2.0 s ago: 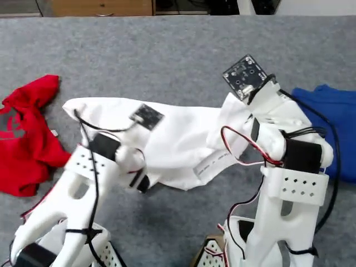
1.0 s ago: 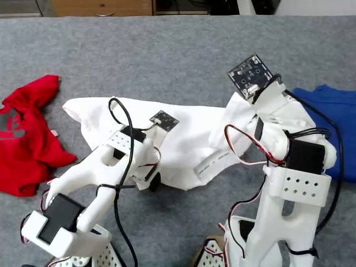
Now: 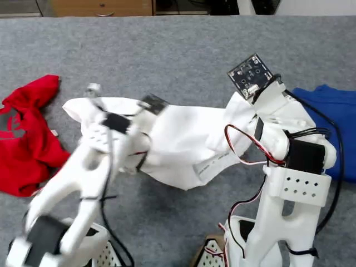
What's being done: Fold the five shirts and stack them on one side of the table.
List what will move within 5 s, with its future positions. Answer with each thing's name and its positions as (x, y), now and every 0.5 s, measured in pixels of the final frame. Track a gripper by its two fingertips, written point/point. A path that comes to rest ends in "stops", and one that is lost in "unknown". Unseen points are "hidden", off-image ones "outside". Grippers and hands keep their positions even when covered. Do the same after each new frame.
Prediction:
white printed T-shirt: (166, 138) (151, 142) (149, 144) (147, 145) (146, 146) (146, 146) (146, 146) (148, 144) (154, 140) (159, 136) (170, 128)
left gripper: (140, 165)/(141, 161) (66, 154)/(62, 151) (65, 155)/(62, 153) (64, 157)/(61, 155) (64, 158)/(61, 156) (64, 158)/(61, 156) (64, 158)/(61, 156) (64, 155)/(60, 153) (63, 147)/(60, 145) (63, 140)/(59, 138) (66, 123)/(62, 120)
right gripper: (255, 112)/(259, 110) (254, 131)/(271, 118) (224, 135)/(240, 123) (195, 139)/(209, 129) (176, 144)/(188, 135) (175, 150)/(184, 143) (173, 155)/(179, 151) (176, 150)/(180, 146) (185, 128)/(189, 124) (194, 106)/(198, 102) (216, 80)/(221, 77)

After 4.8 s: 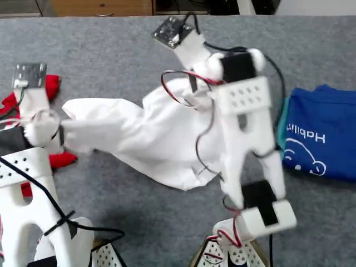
white printed T-shirt: (162, 133) (181, 120) (200, 106) (218, 92) (215, 88) (212, 103) (210, 119) (206, 129) (196, 119) (191, 102) (188, 94)
left gripper: (62, 135)/(59, 133) (72, 105)/(67, 101) (82, 75)/(74, 70) (91, 46)/(82, 38) (62, 48)/(53, 43) (72, 69)/(65, 65) (83, 90)/(76, 86) (93, 103)/(88, 99) (105, 82)/(101, 79) (114, 56)/(110, 54) (111, 43)/(107, 41)
right gripper: (199, 92)/(204, 89) (241, 62)/(248, 59) (283, 32)/(292, 30) (325, 1)/(337, 0) (349, 23)/(355, 22) (331, 34)/(338, 31) (312, 44)/(320, 39) (293, 47)/(301, 41) (272, 19)/(279, 15) (253, 3)/(259, 1) (249, 3)/(254, 1)

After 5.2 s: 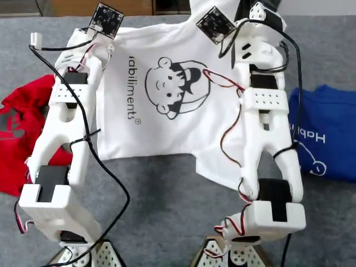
white printed T-shirt: (187, 91) (187, 108) (188, 125) (189, 130) (190, 130) (189, 130) (188, 130) stops
left gripper: (110, 38)/(106, 36) (110, 73)/(106, 71) (110, 109)/(106, 106) (107, 140)/(103, 137) (116, 154)/(112, 151) (109, 146)/(105, 143) (104, 146)/(100, 143) (105, 145)/(101, 143) (108, 142)/(103, 140) (110, 142)/(103, 140) (104, 150)/(94, 145)
right gripper: (247, 3)/(253, 1) (248, 50)/(253, 48) (248, 98)/(253, 95) (257, 122)/(262, 119) (260, 127)/(264, 124) (259, 129)/(263, 125) (255, 133)/(259, 130) (253, 135)/(257, 132) (253, 135)/(257, 132) (252, 137)/(258, 133) (250, 143)/(261, 138)

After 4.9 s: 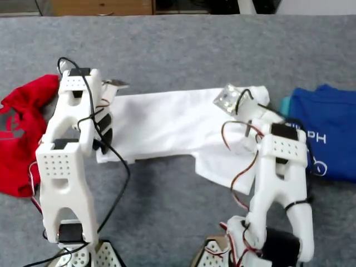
left gripper: (105, 152)/(96, 147) (97, 141)/(87, 137) (95, 138)/(84, 134) (86, 132)/(74, 129) (85, 130)/(73, 127) (85, 130)/(73, 127) (104, 123)/(92, 120) (160, 148)/(152, 139) (201, 187)/(200, 172) (218, 190)/(217, 175) (223, 193)/(223, 178)
right gripper: (250, 143)/(260, 138) (250, 141)/(262, 136) (250, 133)/(263, 128) (238, 136)/(251, 131) (235, 139)/(248, 133) (231, 134)/(244, 129) (264, 126)/(279, 117) (286, 124)/(297, 118) (285, 133)/(295, 128) stops

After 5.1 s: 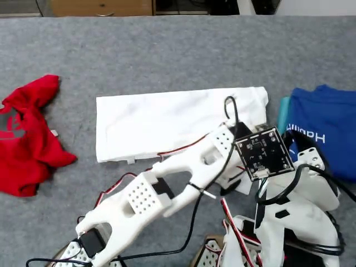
white printed T-shirt: (186, 130) (186, 130) (186, 130) (186, 130) (184, 127) (182, 124) stops
left gripper: (223, 194)/(224, 179) (229, 192)/(230, 179) (227, 190)/(228, 182) (228, 183)/(229, 179) (230, 163)/(229, 159) (225, 146)/(224, 142) (224, 141)/(222, 137) (223, 136)/(218, 129) (220, 133)/(215, 126) (218, 130)/(213, 123) (216, 126)/(210, 119)

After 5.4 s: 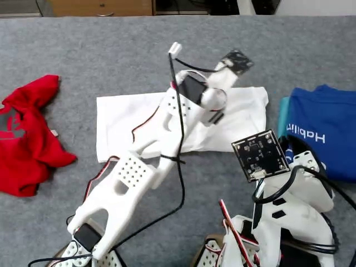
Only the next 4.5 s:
white printed T-shirt: (181, 123) (181, 122) (181, 122) (181, 122) (181, 122) (181, 122) (181, 122) (182, 122) (165, 123) (152, 122)
left gripper: (215, 123)/(208, 116) (203, 129)/(197, 123) (199, 135)/(192, 129) (195, 113)/(187, 108) (145, 107)/(134, 104) (111, 117)/(96, 117) (107, 130)/(93, 130) (111, 127)/(105, 127) (90, 128)/(86, 128) (77, 122)/(74, 122)
right gripper: (282, 137)/(291, 135) (282, 137)/(291, 135) (282, 137)/(291, 135) (280, 139)/(289, 137) (270, 150)/(278, 147) (264, 156)/(272, 153) (264, 157)/(271, 153) (264, 158)/(272, 154) (270, 160)/(278, 156) (271, 160)/(279, 156)

